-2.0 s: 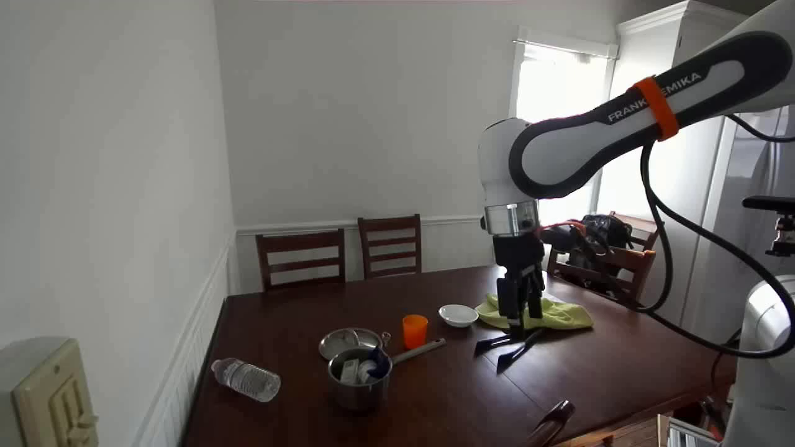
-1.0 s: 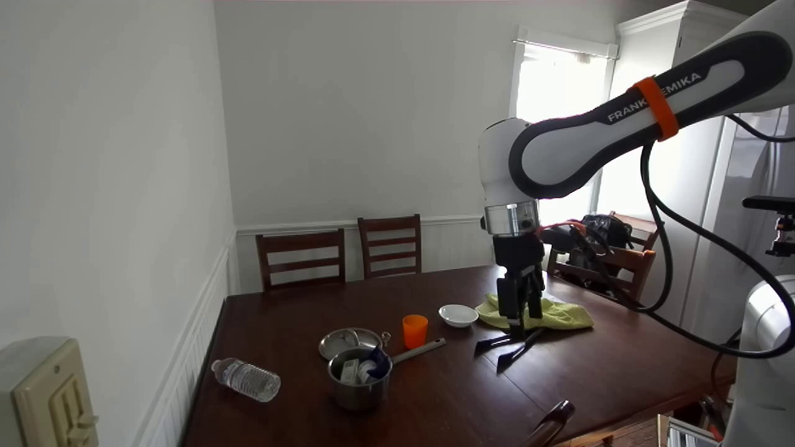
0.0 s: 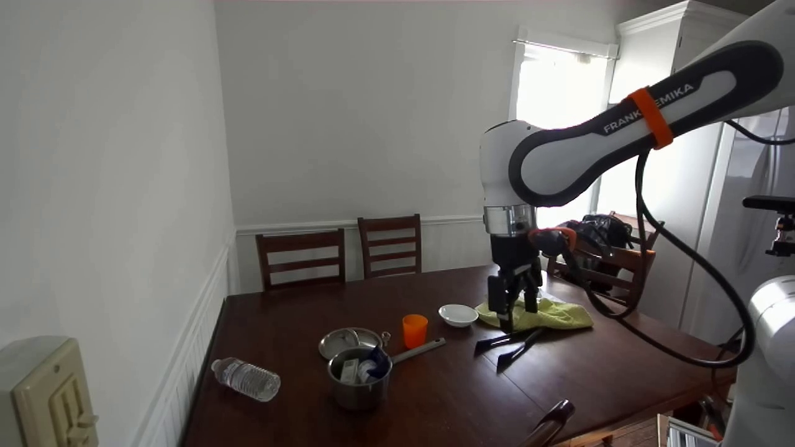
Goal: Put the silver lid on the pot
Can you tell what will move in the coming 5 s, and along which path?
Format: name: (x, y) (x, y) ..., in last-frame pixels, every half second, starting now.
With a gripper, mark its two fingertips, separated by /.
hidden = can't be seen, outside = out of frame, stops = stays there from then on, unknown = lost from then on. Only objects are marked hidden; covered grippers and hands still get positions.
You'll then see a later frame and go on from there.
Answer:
gripper: (530, 311)/(508, 329) (528, 302)/(496, 313) (526, 303)/(495, 315) (525, 303)/(494, 314) (450, 287)/(423, 293) (405, 292)/(382, 296) (401, 289)/(379, 292) (394, 305)/(372, 310) (371, 322)/(350, 331) (359, 331)/(341, 339) (350, 333)/(343, 336)

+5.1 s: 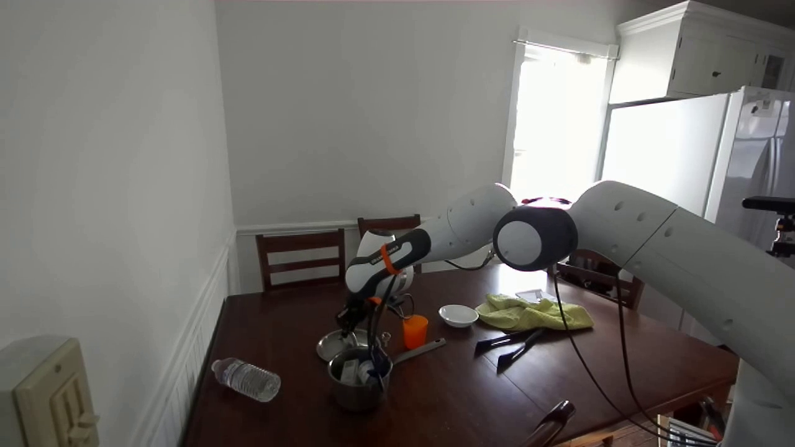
silver lid: (347, 345) (340, 321) (336, 298) (352, 295) (371, 317) (384, 335) (386, 334) (384, 332) (373, 340) (368, 348) (368, 359)
gripper: (350, 333)/(344, 335) (346, 321)/(342, 323) (339, 283)/(336, 284) (352, 280)/(348, 281) (374, 297)/(371, 299) (385, 328)/(383, 330) (387, 323)/(385, 325) (384, 313)/(382, 315) (372, 323)/(370, 326) (366, 330)/(363, 333) (363, 337)/(359, 342)

